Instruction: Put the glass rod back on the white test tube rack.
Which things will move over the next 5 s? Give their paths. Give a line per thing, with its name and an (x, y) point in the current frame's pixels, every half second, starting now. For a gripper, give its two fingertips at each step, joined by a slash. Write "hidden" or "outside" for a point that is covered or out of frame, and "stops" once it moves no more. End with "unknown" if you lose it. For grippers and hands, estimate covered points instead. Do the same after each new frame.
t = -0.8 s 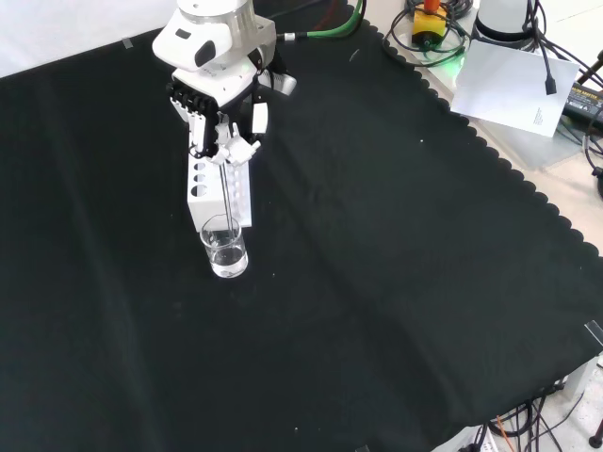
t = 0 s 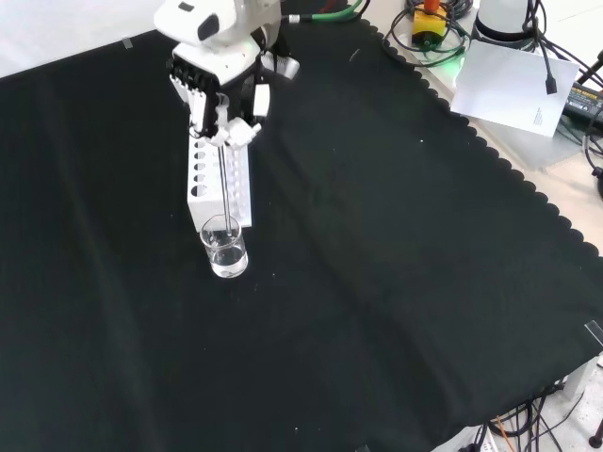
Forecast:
glass rod: (224, 186) (218, 153) (212, 120) (209, 95) (209, 68) (214, 69) (215, 80) (213, 91) (212, 100) (211, 108) (209, 117)
robot gripper: (215, 142)/(227, 143) (209, 106)/(221, 108) (203, 70)/(214, 74) (199, 43)/(210, 46) (197, 19)/(208, 23) (202, 19)/(213, 23) (202, 31)/(213, 34) (200, 43)/(211, 46) (198, 52)/(209, 55) (195, 60)/(207, 63) (193, 69)/(204, 72)

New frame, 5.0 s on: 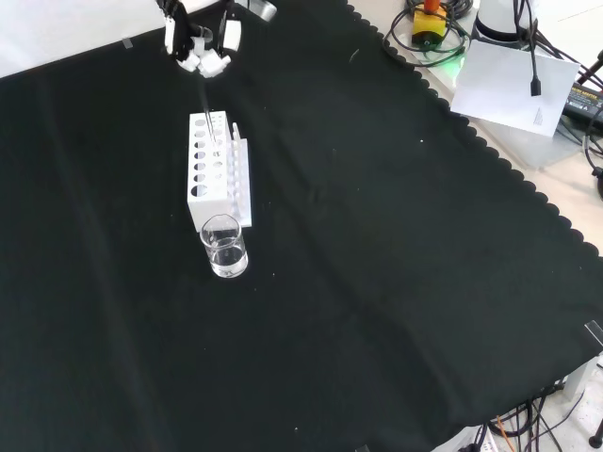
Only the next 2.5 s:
glass rod: (209, 117) (210, 124) (211, 131) stops
robot gripper: (193, 69)/(204, 72) (193, 79)/(204, 81) (193, 88)/(204, 90) (193, 94)/(204, 96) (185, 95)/(203, 94) (180, 84)/(203, 83)

